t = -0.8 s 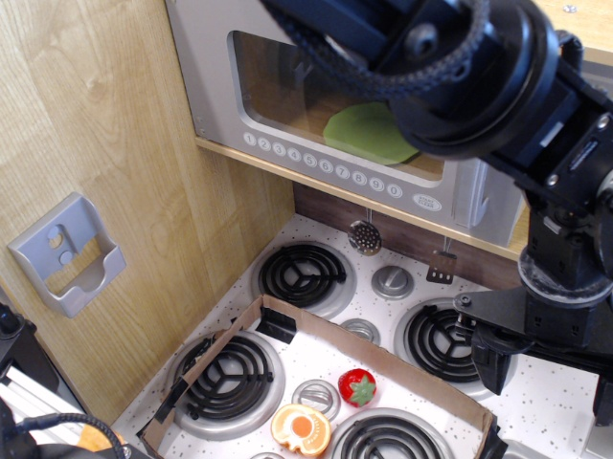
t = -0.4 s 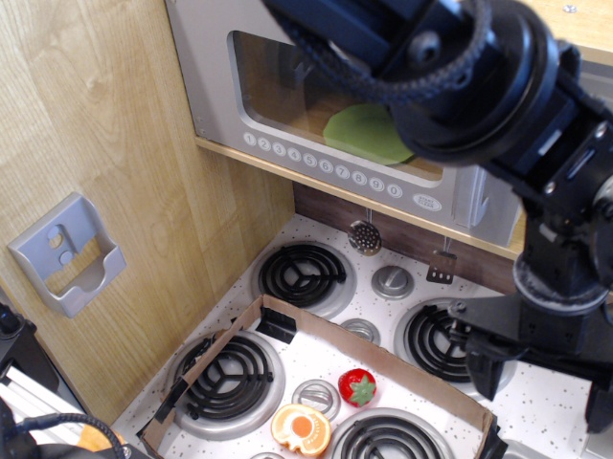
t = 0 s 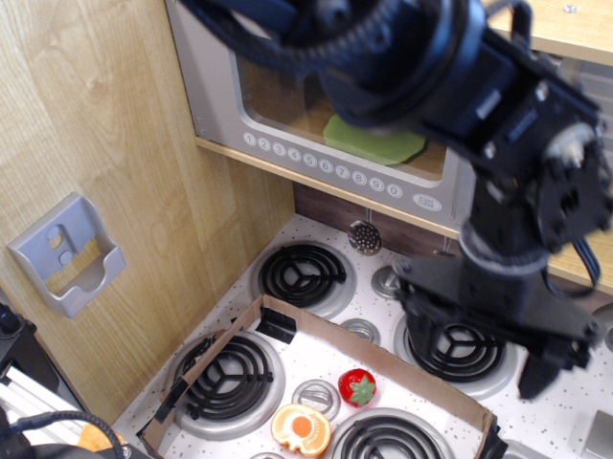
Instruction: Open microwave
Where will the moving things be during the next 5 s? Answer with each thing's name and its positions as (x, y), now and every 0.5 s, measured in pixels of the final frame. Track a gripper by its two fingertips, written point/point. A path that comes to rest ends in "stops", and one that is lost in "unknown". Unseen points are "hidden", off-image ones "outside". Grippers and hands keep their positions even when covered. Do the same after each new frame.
grey microwave door: (339, 112) (339, 112) (339, 112) (339, 112) (339, 112) (336, 115) (314, 131) (299, 142) stops
black robot gripper: (424, 360)/(527, 398) (392, 262)/(483, 297) (382, 192)/(465, 225) (412, 163)/(490, 196) (425, 153)/(492, 179) (436, 165)/(480, 181) (408, 247)/(468, 263) (432, 358)/(540, 380) (533, 336)/(597, 369) (573, 255)/(611, 292) (484, 229)/(563, 274)

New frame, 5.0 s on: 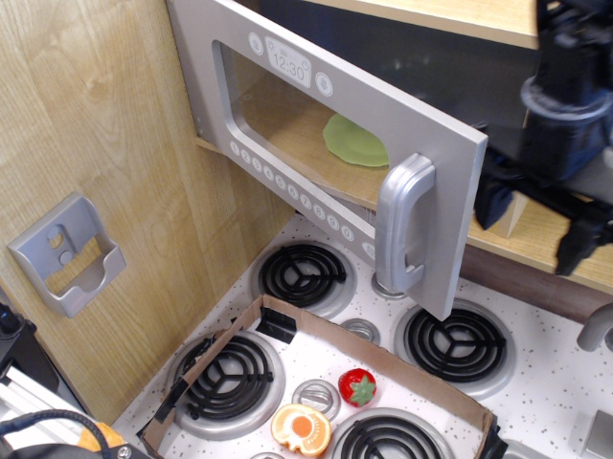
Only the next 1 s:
grey microwave door: (299, 142) (261, 158) (210, 171)
black robot gripper: (484, 229)/(563, 274) (390, 278)/(464, 320) (308, 353)/(391, 388)

